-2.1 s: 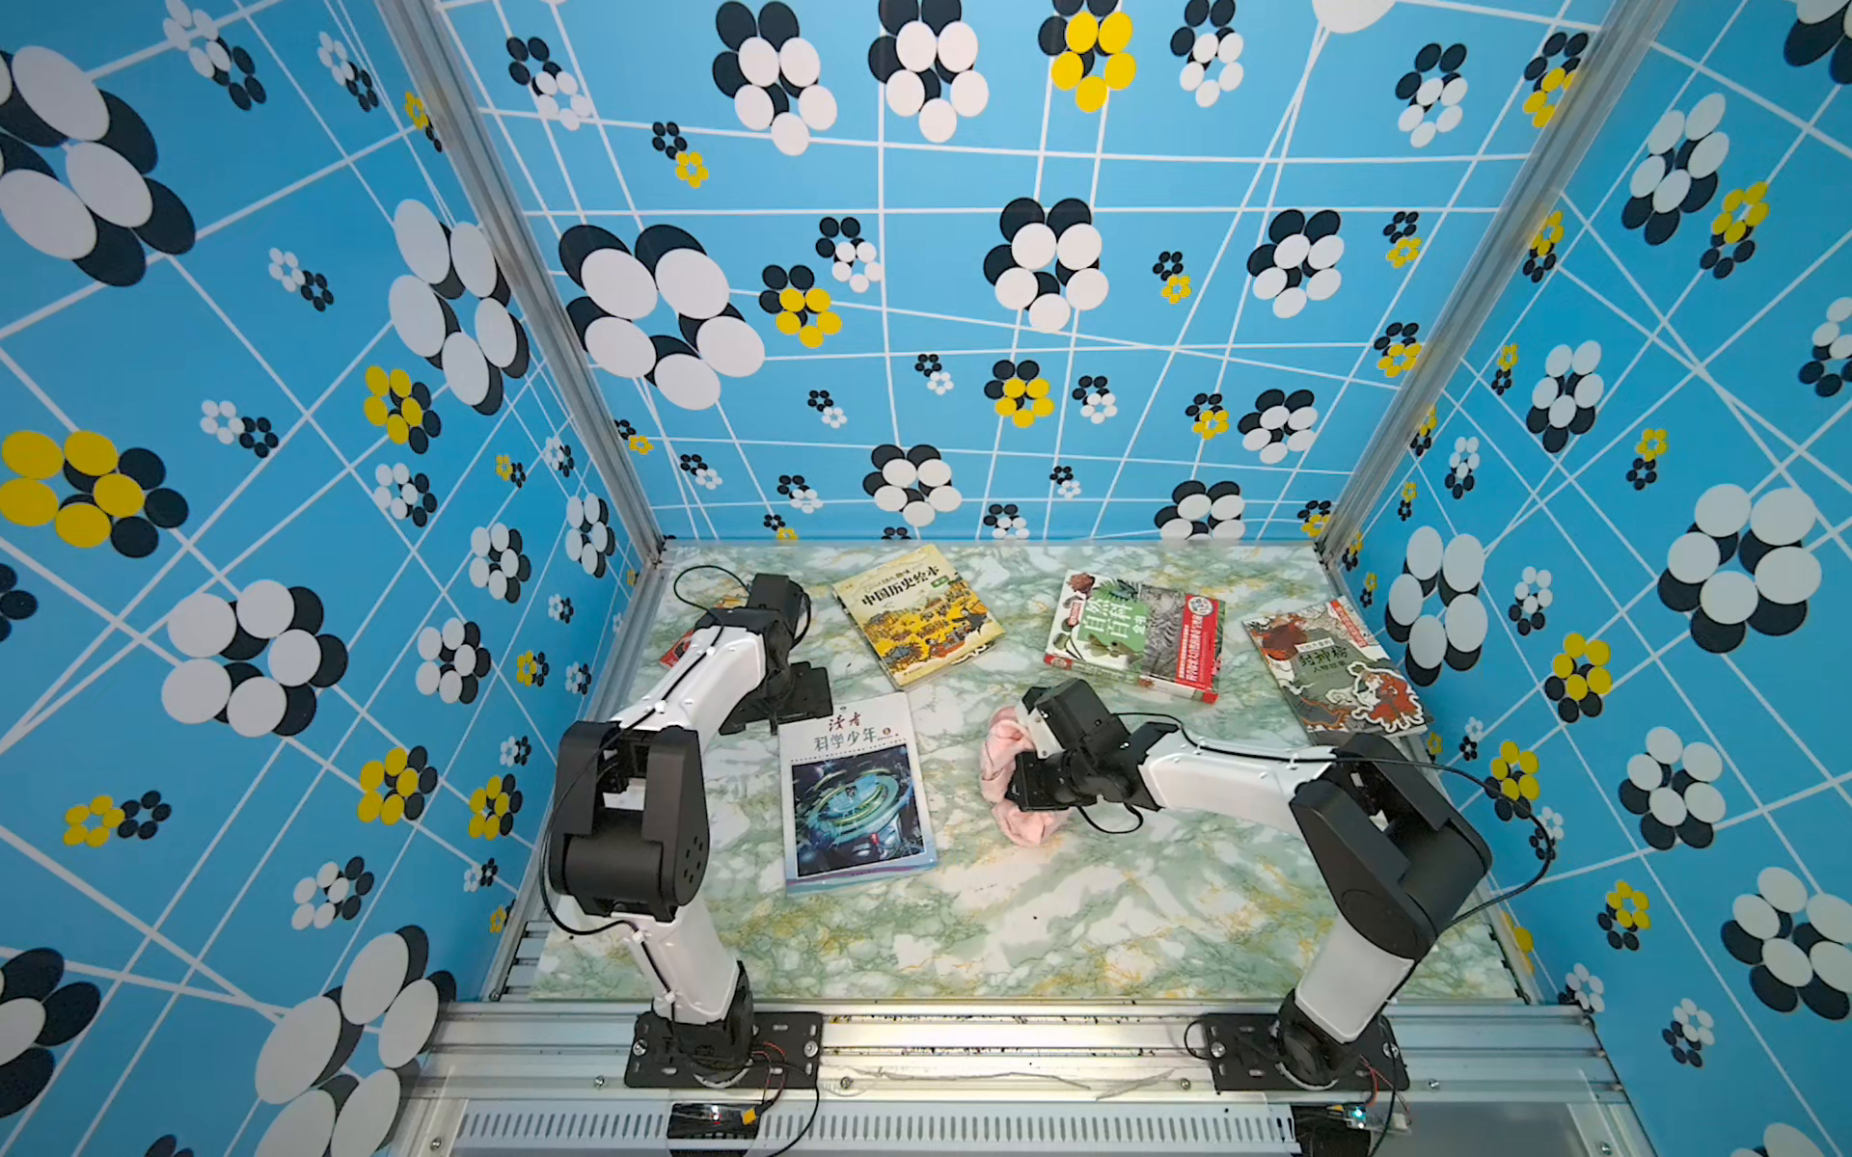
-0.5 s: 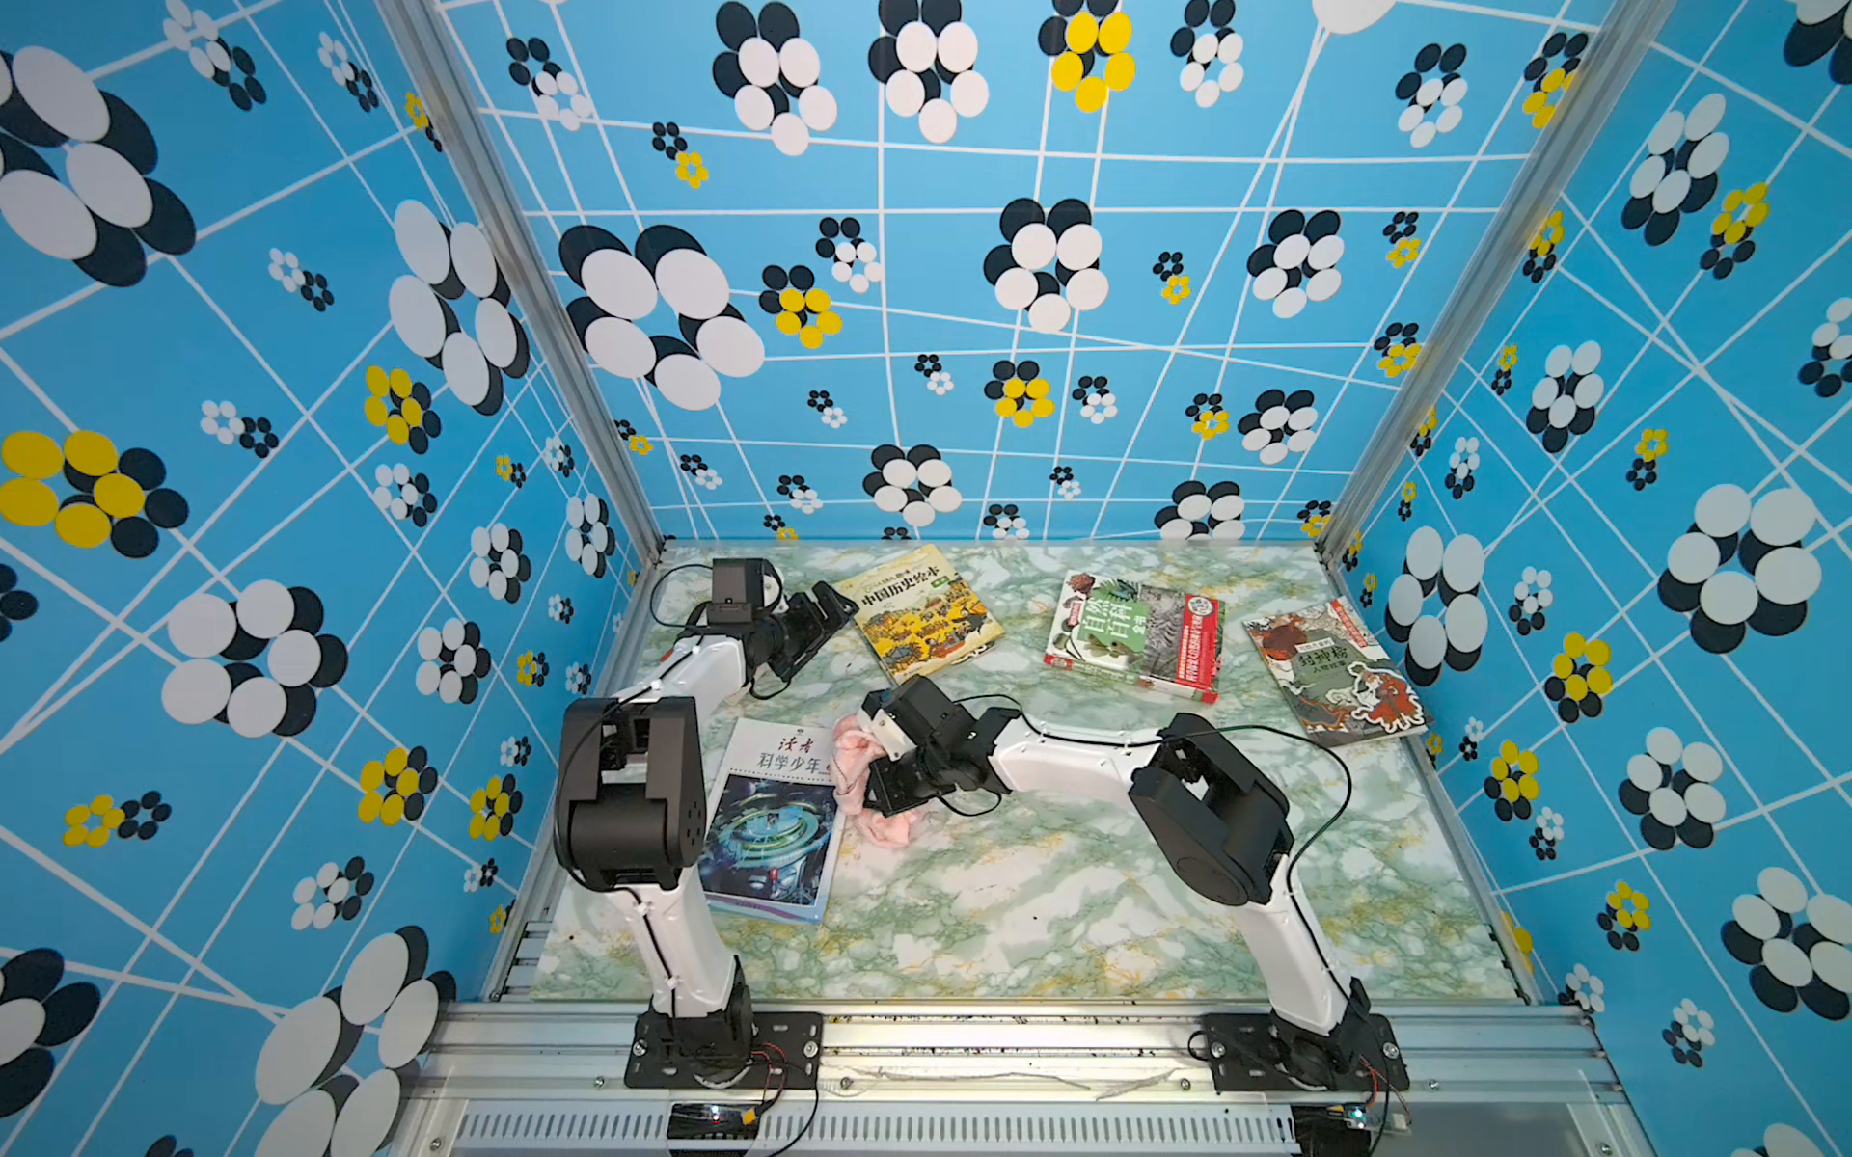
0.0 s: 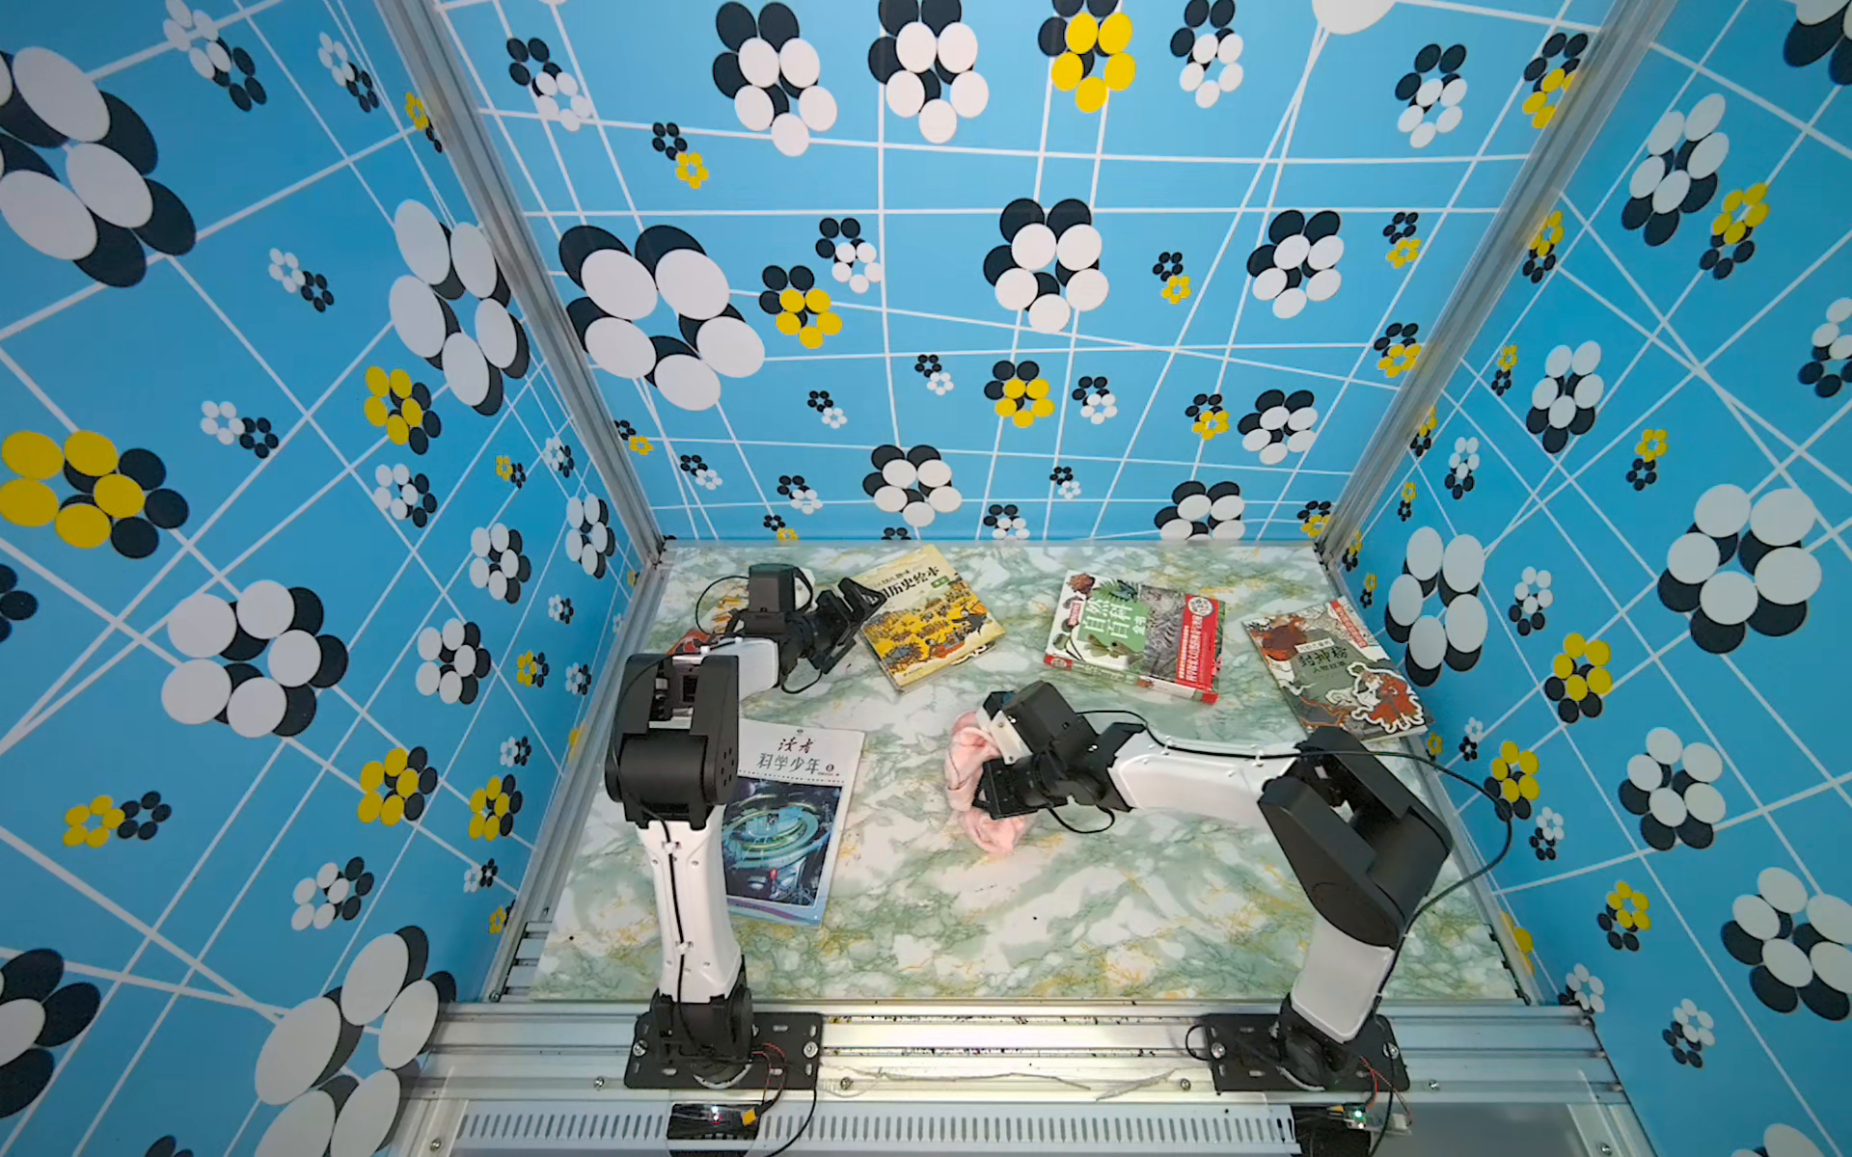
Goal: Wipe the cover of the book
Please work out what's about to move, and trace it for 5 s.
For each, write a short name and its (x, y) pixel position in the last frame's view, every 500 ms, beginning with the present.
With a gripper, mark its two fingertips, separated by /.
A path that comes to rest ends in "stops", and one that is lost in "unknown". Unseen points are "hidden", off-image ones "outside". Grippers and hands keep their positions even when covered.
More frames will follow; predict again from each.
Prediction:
yellow book: (917, 613) (917, 613) (917, 613) (922, 613) (932, 613) (955, 632) (958, 662) (958, 662) (961, 662) (969, 659) (975, 671)
pink cloth: (987, 787) (1027, 781) (1033, 784) (1033, 784) (1033, 784) (1043, 783) (1059, 774) (1059, 740) (1082, 720) (1065, 712) (1102, 723)
robot's left gripper: (855, 637)/(884, 596) (853, 607)/(882, 567) (842, 610)/(871, 568) (847, 607)/(869, 569) (869, 613)/(876, 600) (894, 630)/(896, 627) (865, 656)/(887, 631) (883, 628)/(905, 597) (892, 627)/(915, 596) (933, 637)/(943, 623) (938, 655)/(939, 653)
robot's right gripper: (974, 799)/(981, 798) (1014, 797)/(1020, 796) (1018, 799)/(1025, 798) (1019, 801)/(1026, 800) (1020, 801)/(1026, 800) (1033, 795)/(1040, 794) (1049, 793)/(1056, 792) (1048, 752)/(1055, 751) (1070, 727)/(1076, 728) (1048, 721)/(1055, 722) (1091, 727)/(1098, 728)

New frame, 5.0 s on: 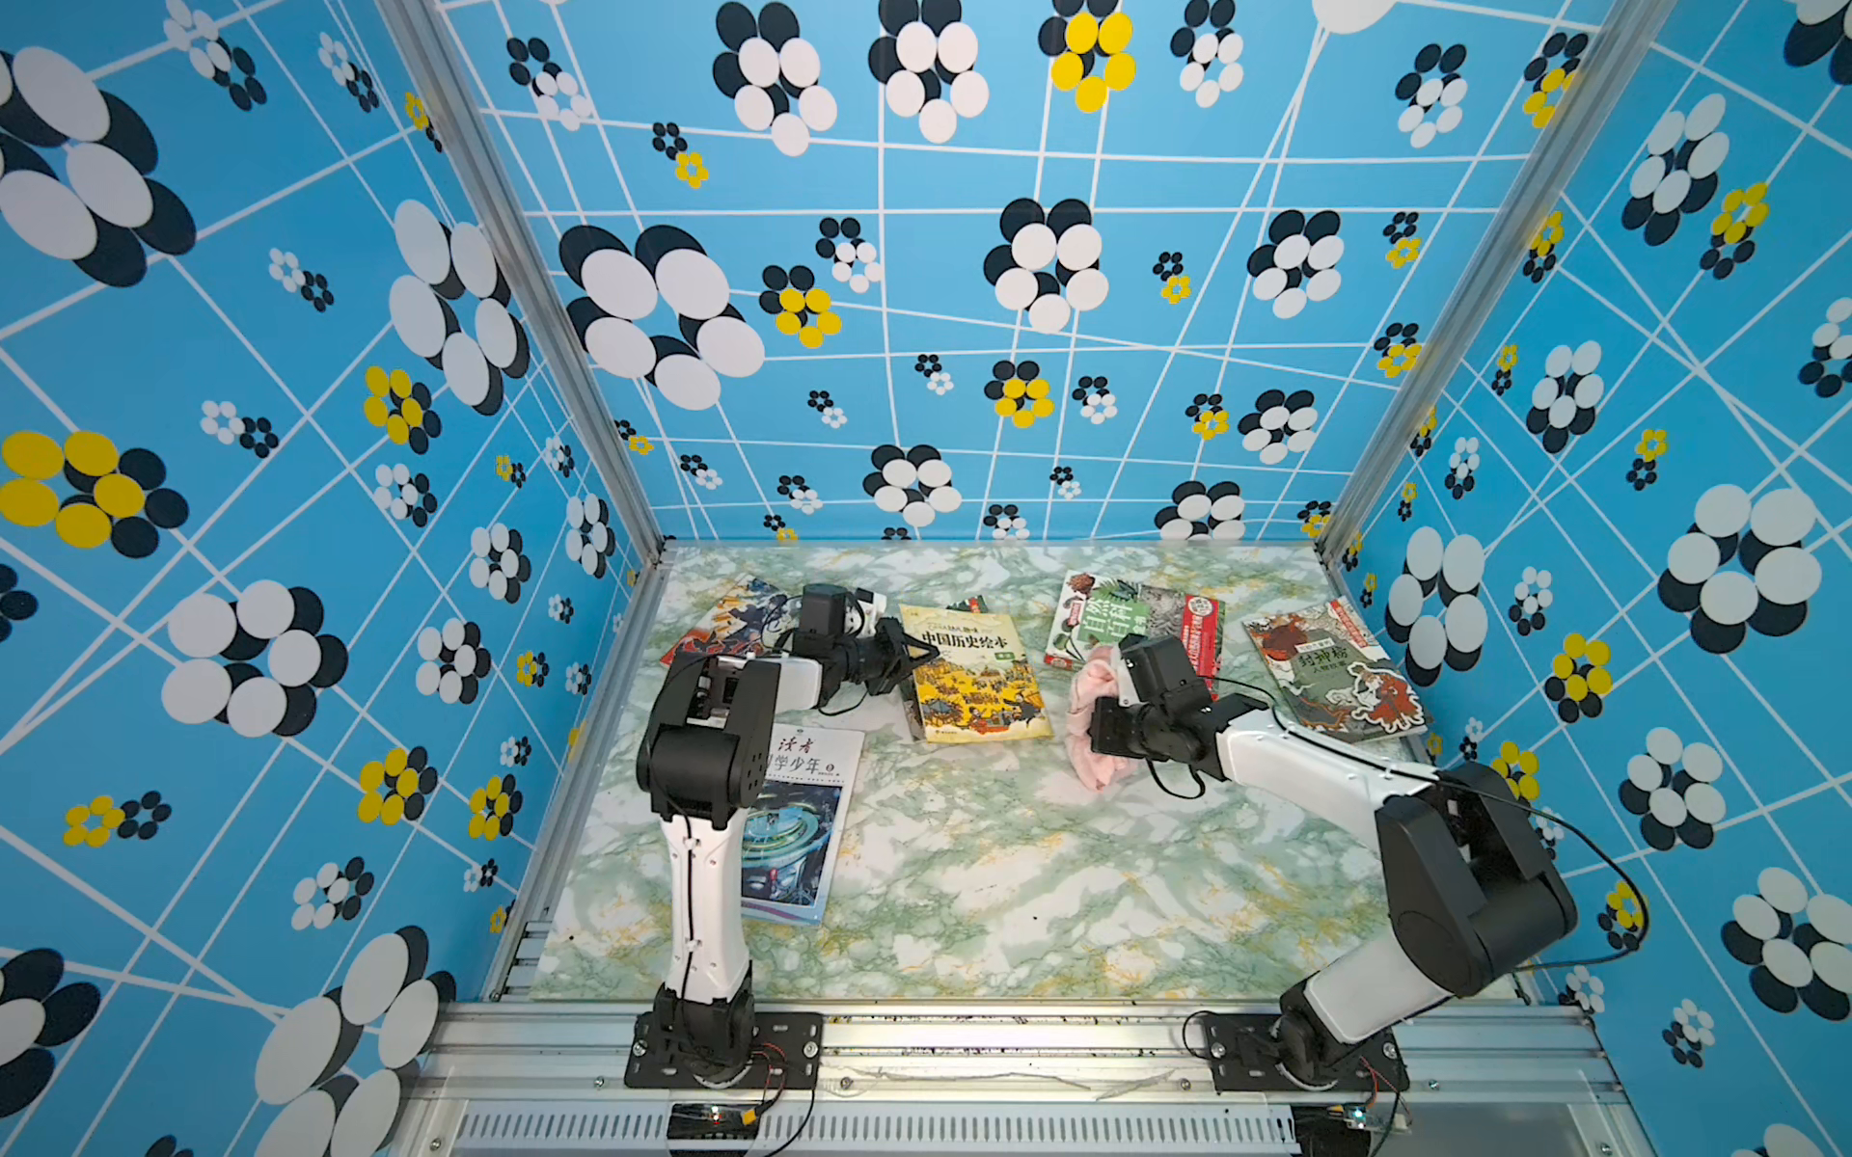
yellow book: (975, 671) (1036, 827) (1045, 850) (1050, 859) (1053, 839) stops
pink cloth: (1102, 723) (1114, 723) (1085, 778) (1071, 784) (998, 767) (995, 761) (1068, 755) (1004, 749) (1079, 769) stops
robot's left gripper: (938, 655)/(939, 653) (994, 800)/(996, 798) (990, 844)/(1003, 832) (998, 872)/(1000, 870) (995, 855)/(997, 854) stops
robot's right gripper: (1090, 727)/(1097, 728) (1100, 736)/(1107, 736) (1071, 789)/(1078, 790) (1054, 794)/(1061, 794) (989, 784)/(996, 785) (978, 772)/(984, 773) (1048, 762)/(1053, 764) (976, 763)/(981, 766) (1054, 777)/(1060, 779) (1046, 780)/(1052, 781) (1022, 775)/(1029, 776)

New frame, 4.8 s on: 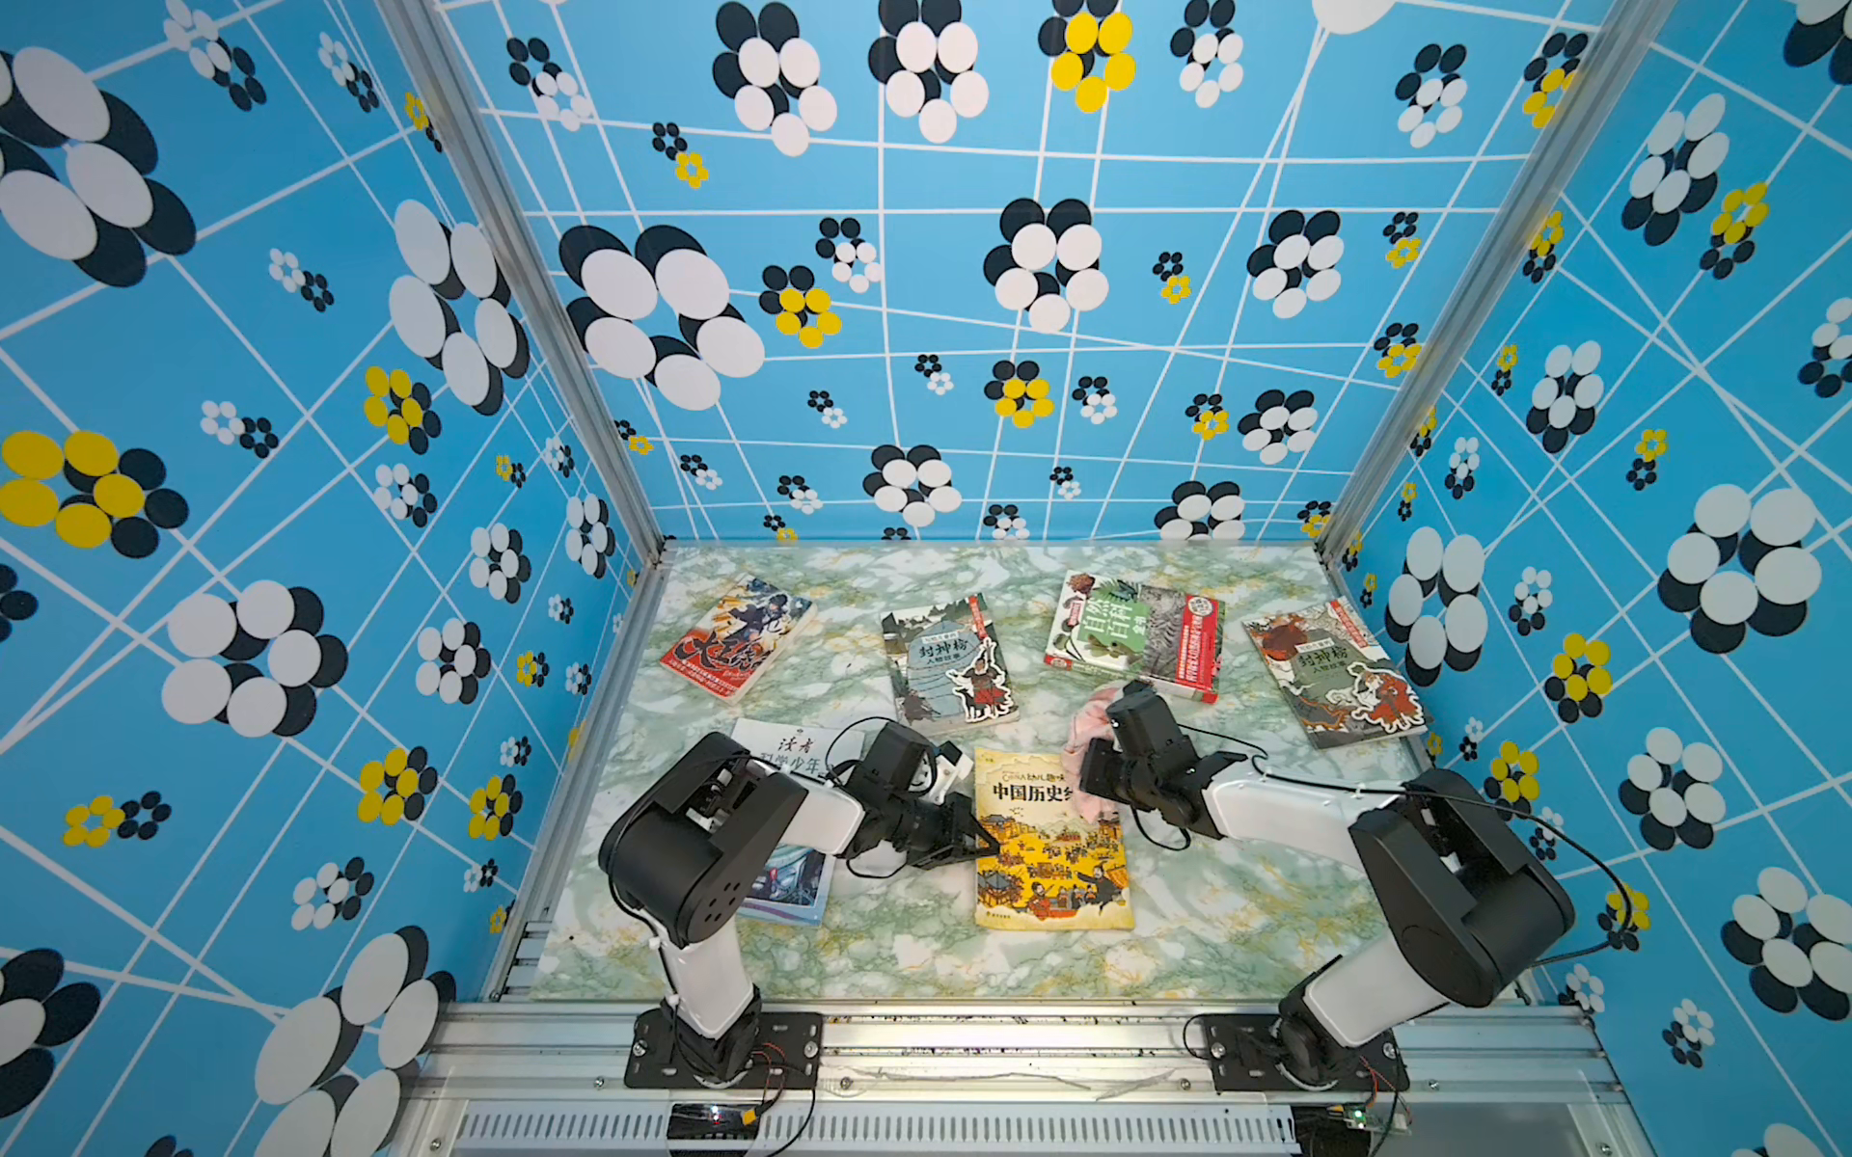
pink cloth: (1102, 752) (1012, 774) (1006, 766) (992, 810) (1017, 793) (1064, 778) (1054, 775) (994, 770) (1067, 776) (1097, 826) (1102, 839)
robot's left gripper: (995, 852)/(997, 851) (978, 851)/(982, 849) (979, 859)/(981, 857) (979, 859)/(981, 857) (975, 852)/(977, 850) (974, 849)/(976, 847) (976, 847)/(978, 845) (978, 847)/(980, 845) (977, 846)/(979, 845) (974, 838)/(995, 823) (966, 753)/(994, 736)
robot's right gripper: (1081, 768)/(1088, 770) (999, 785)/(1006, 786) (981, 785)/(988, 786) (976, 829)/(983, 829) (989, 781)/(995, 780) (1040, 783)/(1047, 784) (1059, 782)/(1066, 783) (967, 784)/(974, 784) (1081, 755)/(1088, 757) (1086, 868)/(1094, 869) (1089, 853)/(1096, 855)

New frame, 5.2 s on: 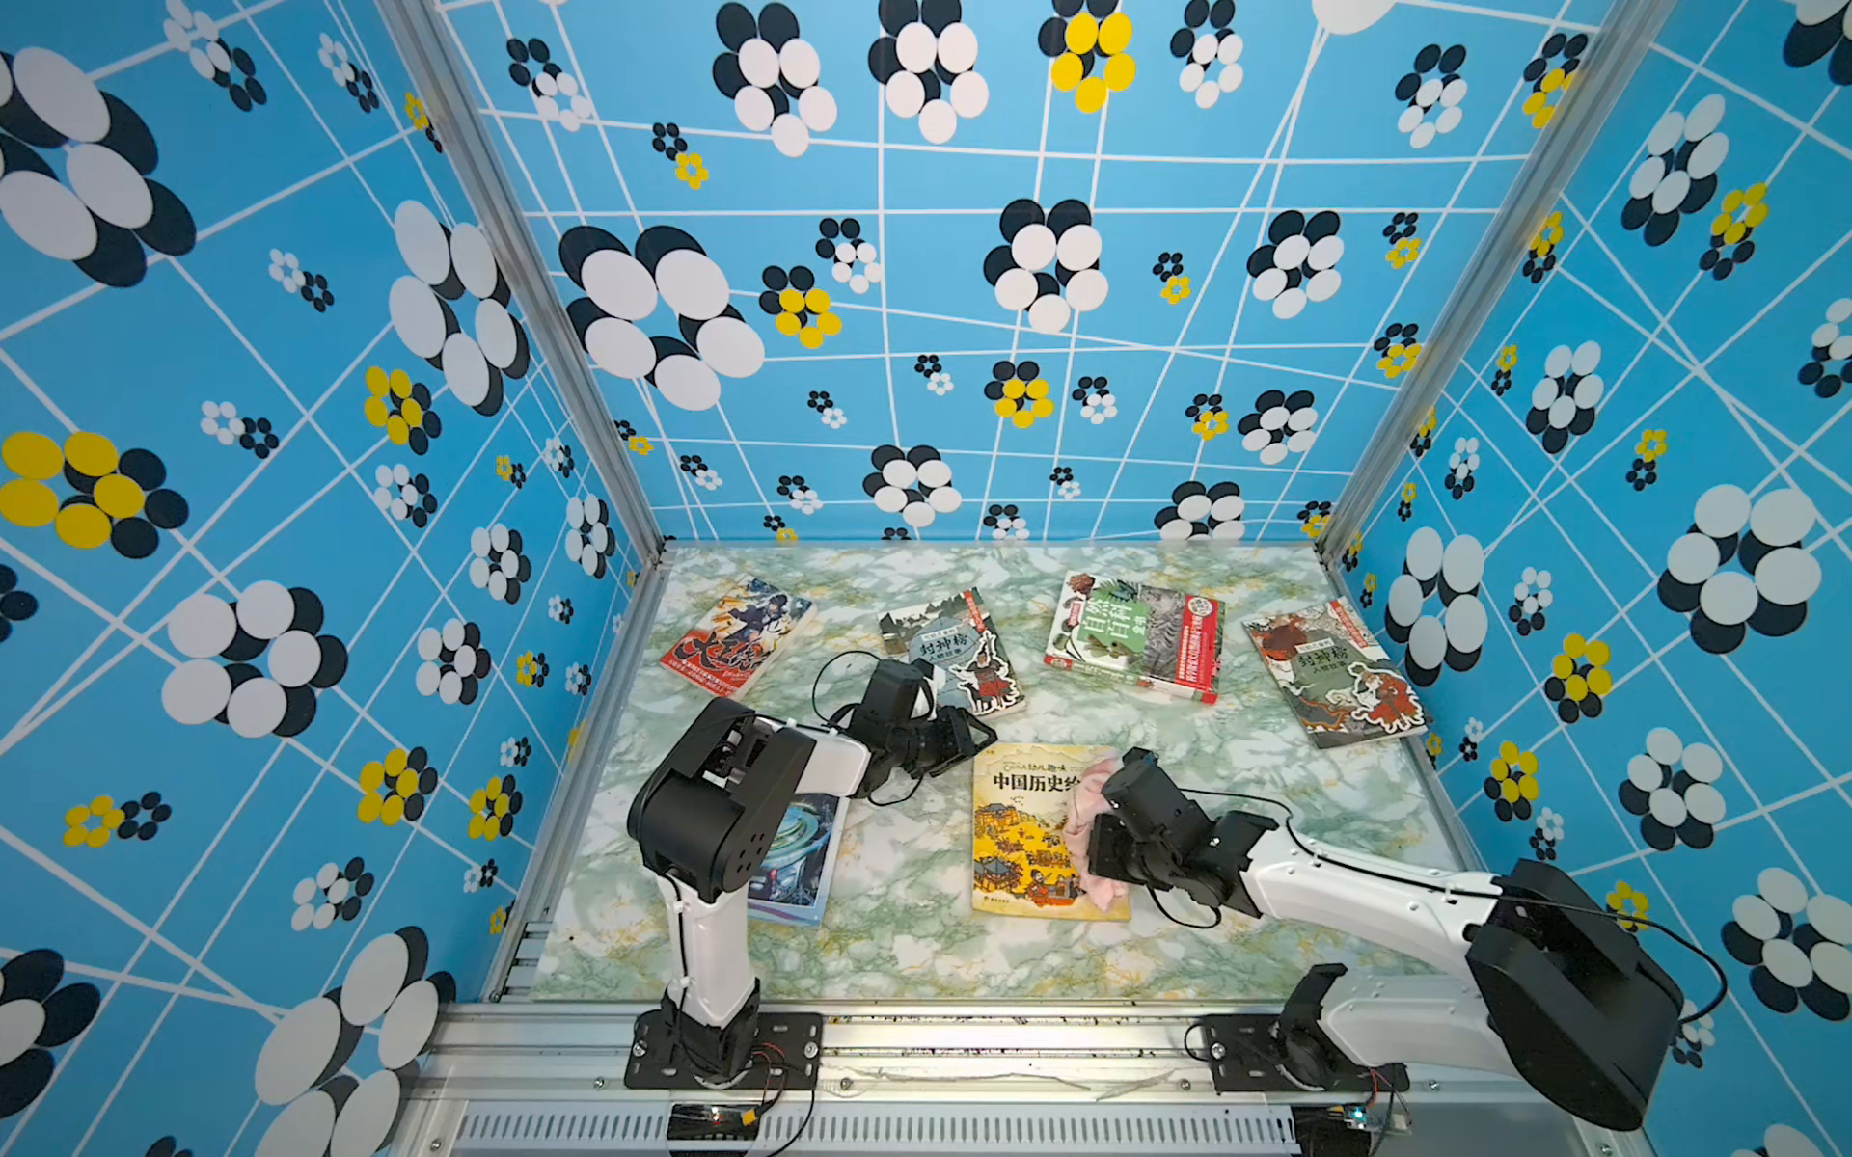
pink cloth: (1102, 833) (1079, 828) (1020, 843) (1030, 792) (1026, 838) (1000, 845) (1078, 820) (1027, 842) (1100, 844) (1059, 840) (1111, 837)
robot's right gripper: (1092, 848)/(1100, 849) (1084, 824)/(1091, 826) (1004, 848)/(1011, 846) (1056, 816)/(1063, 815) (984, 887)/(990, 883) (1028, 838)/(1035, 836) (1079, 839)/(1086, 840) (1016, 868)/(1024, 866) (1094, 851)/(1102, 851) (1016, 867)/(1024, 864) (1119, 840)/(1128, 843)

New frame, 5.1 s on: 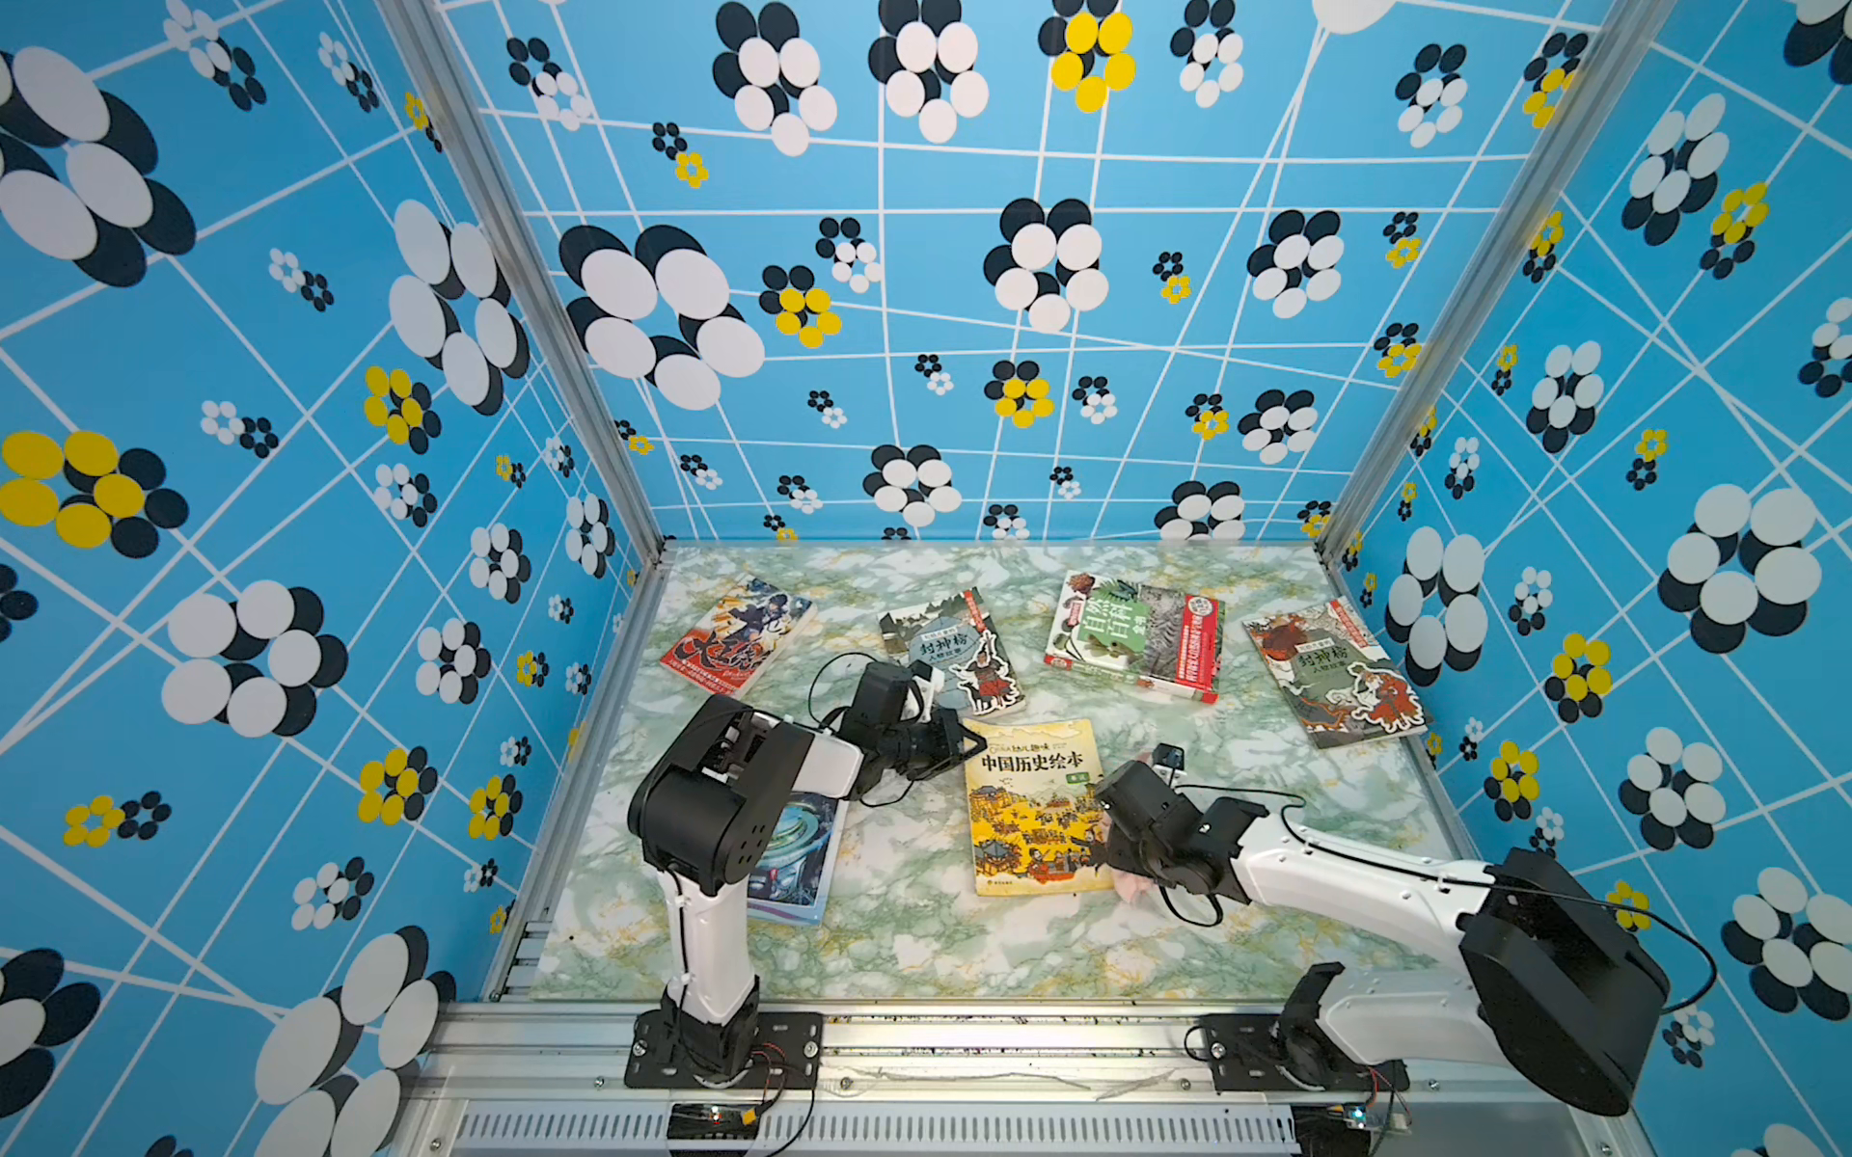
yellow book: (1039, 807) (1039, 813) (1039, 813) (1038, 812) (1031, 809) (1019, 808) (1006, 810) (939, 808) (848, 808) (797, 812) (789, 816)
pink cloth: (1126, 836) (1050, 793) (1082, 775) (1096, 838) (1135, 869) (1116, 855) (991, 827) (1032, 803) (1004, 777) (940, 802) (907, 824)
robot's left gripper: (983, 746)/(985, 745) (985, 750)/(987, 749) (983, 750)/(985, 749) (983, 747)/(986, 746) (983, 740)/(986, 739) (973, 742)/(975, 740) (966, 737)/(969, 736) (919, 710)/(921, 709) (817, 730)/(821, 729) (717, 705)/(768, 709) (739, 686)/(812, 677)
robot's right gripper: (1130, 840)/(1138, 842) (985, 811)/(992, 809) (1065, 791)/(1073, 792) (1082, 879)/(1090, 879) (1111, 897)/(1119, 899) (1111, 833)/(1120, 834) (973, 851)/(979, 849) (1065, 807)/(1071, 807) (976, 805)/(983, 804) (930, 831)/(936, 829) (900, 859)/(906, 857)

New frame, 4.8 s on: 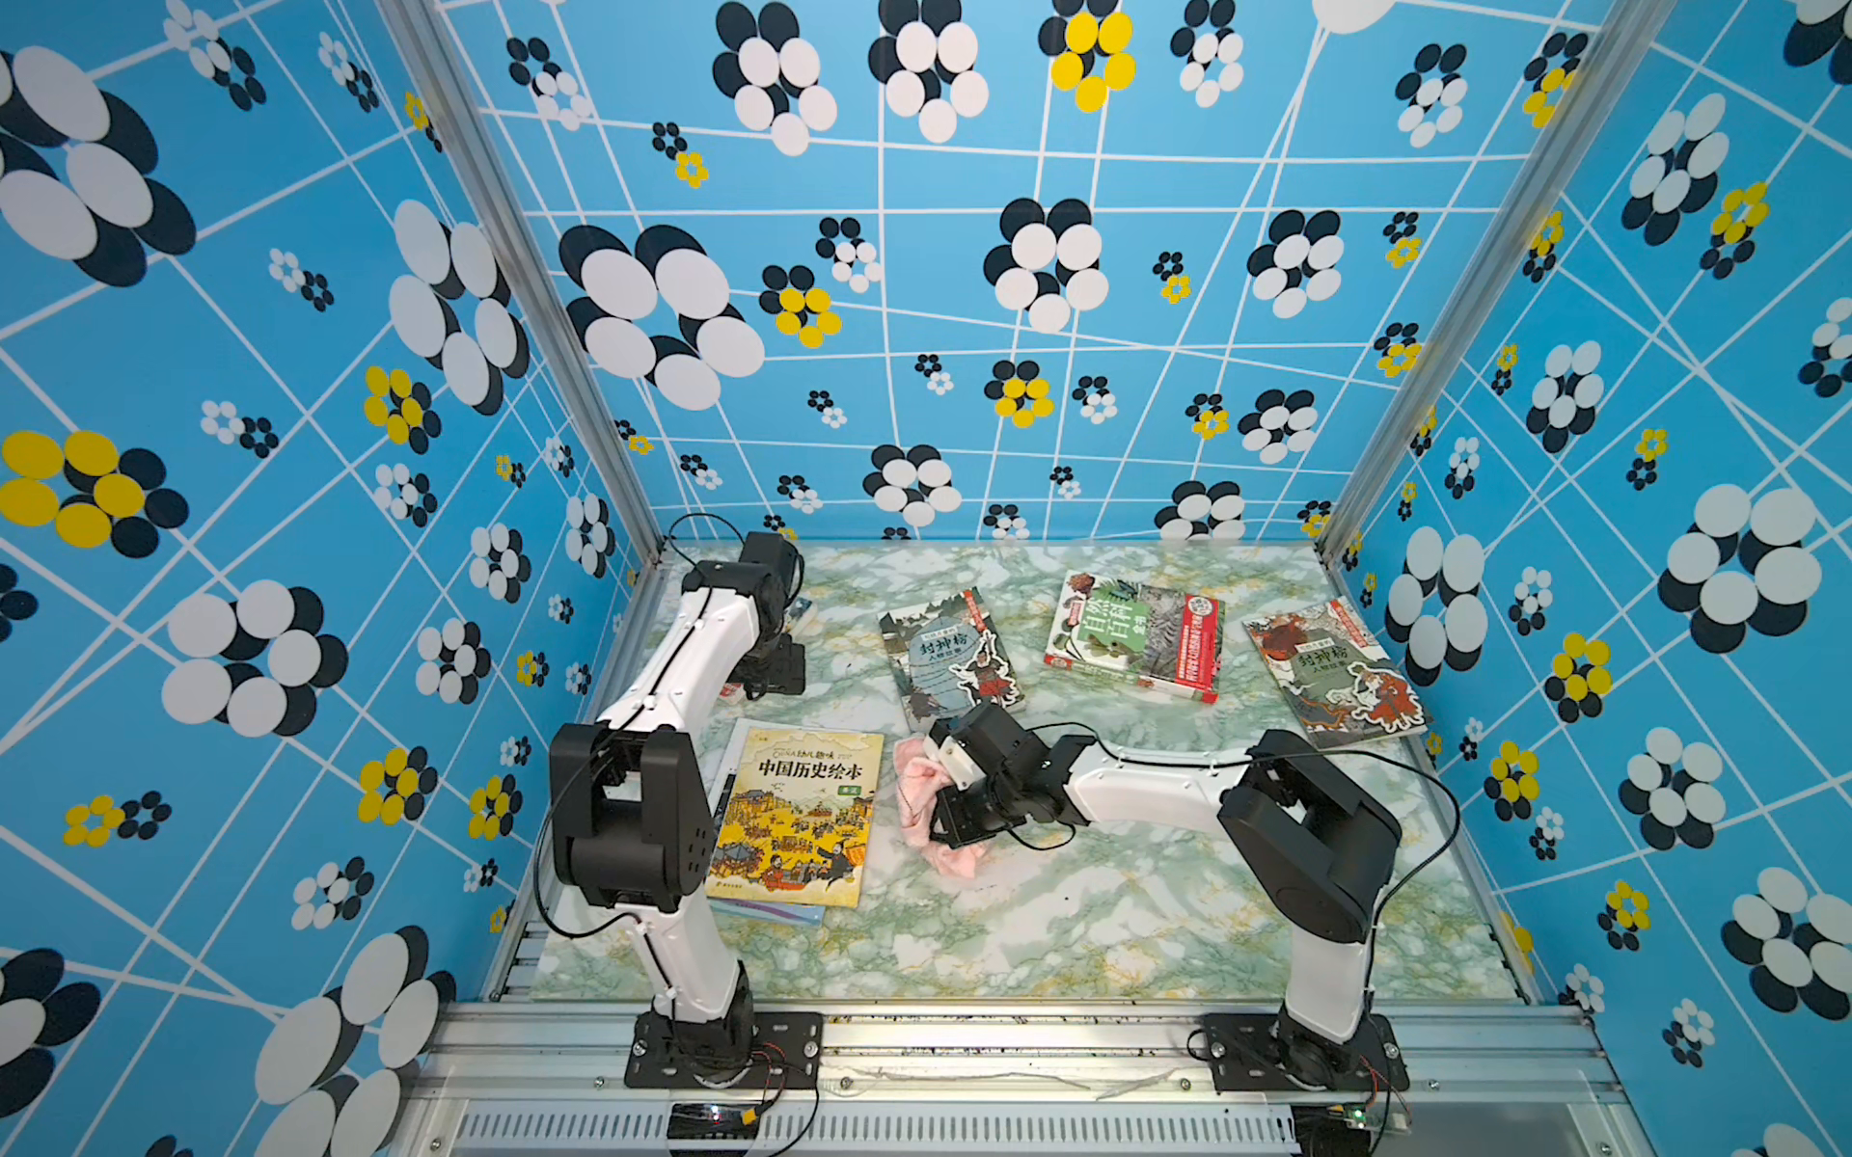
grey illustrated book: (952, 662) (952, 662) (953, 662) (955, 662) (958, 662) (961, 662) (976, 709) (992, 755) (1005, 793) stops
pink cloth: (935, 804) (900, 834) (994, 767) (1059, 657) (1030, 668) (1027, 680) (1007, 693) (986, 707) (978, 714) (1013, 704) (1011, 709)
robot's left gripper: (704, 685)/(779, 689) (801, 659)/(863, 634) (861, 643)/(901, 612) (875, 648)/(909, 615) (892, 645)/(912, 623) (914, 652)/(920, 644) (933, 683)/(935, 681) (956, 759)/(958, 757) (962, 772)/(964, 771) stops
robot's right gripper: (926, 835)/(933, 833) (870, 875)/(876, 872) (1004, 783)/(1010, 782) (1046, 668)/(1053, 668) (1022, 688)/(1029, 688) (1022, 703)/(1029, 703) (1039, 698)/(1046, 698) (993, 745)/(1000, 744) (985, 732)/(991, 732) (957, 710)/(963, 711) (1014, 739)/(1019, 741)

